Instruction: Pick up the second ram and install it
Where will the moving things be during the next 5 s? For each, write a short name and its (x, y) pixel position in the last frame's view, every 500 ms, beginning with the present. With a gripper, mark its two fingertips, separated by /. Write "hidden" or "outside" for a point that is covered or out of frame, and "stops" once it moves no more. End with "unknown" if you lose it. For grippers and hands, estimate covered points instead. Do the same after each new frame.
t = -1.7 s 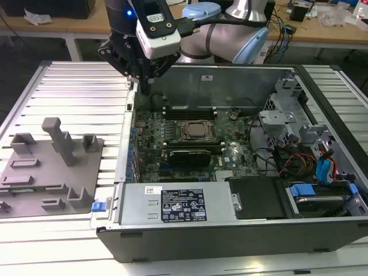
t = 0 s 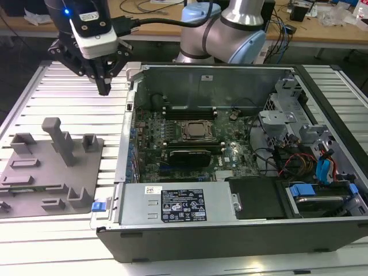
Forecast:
gripper: (102, 100)/(102, 100) (90, 101)/(90, 101) (81, 101)/(81, 101) (72, 101)/(72, 101) (61, 101)/(61, 101) (52, 101)/(52, 101) (42, 101)/(41, 101) (34, 102)/(33, 102) (22, 102)/(21, 102) (12, 102)/(12, 102) (3, 102)/(3, 102)

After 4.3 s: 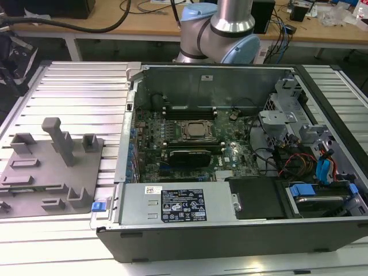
gripper: (16, 102)/(16, 102) (7, 102)/(7, 102) outside outside outside outside outside stops

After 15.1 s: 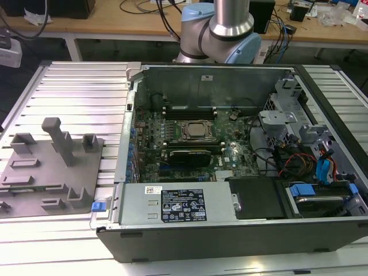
gripper: outside outside outside outside outside (0, 150)/outside (2, 152)/outside (4, 154)/outside (5, 156)/(2, 162) (10, 161)/(7, 167) (11, 172)/(8, 178)

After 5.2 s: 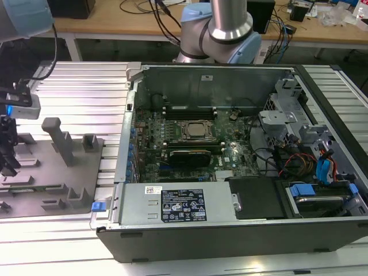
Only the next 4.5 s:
gripper: (10, 175)/(7, 182) (21, 186)/(18, 192) (24, 190)/(22, 196) (26, 192)/(24, 198) (25, 192)/(23, 198) (26, 192)/(24, 198) (27, 193)/(25, 199) (28, 193)/(26, 199) stops

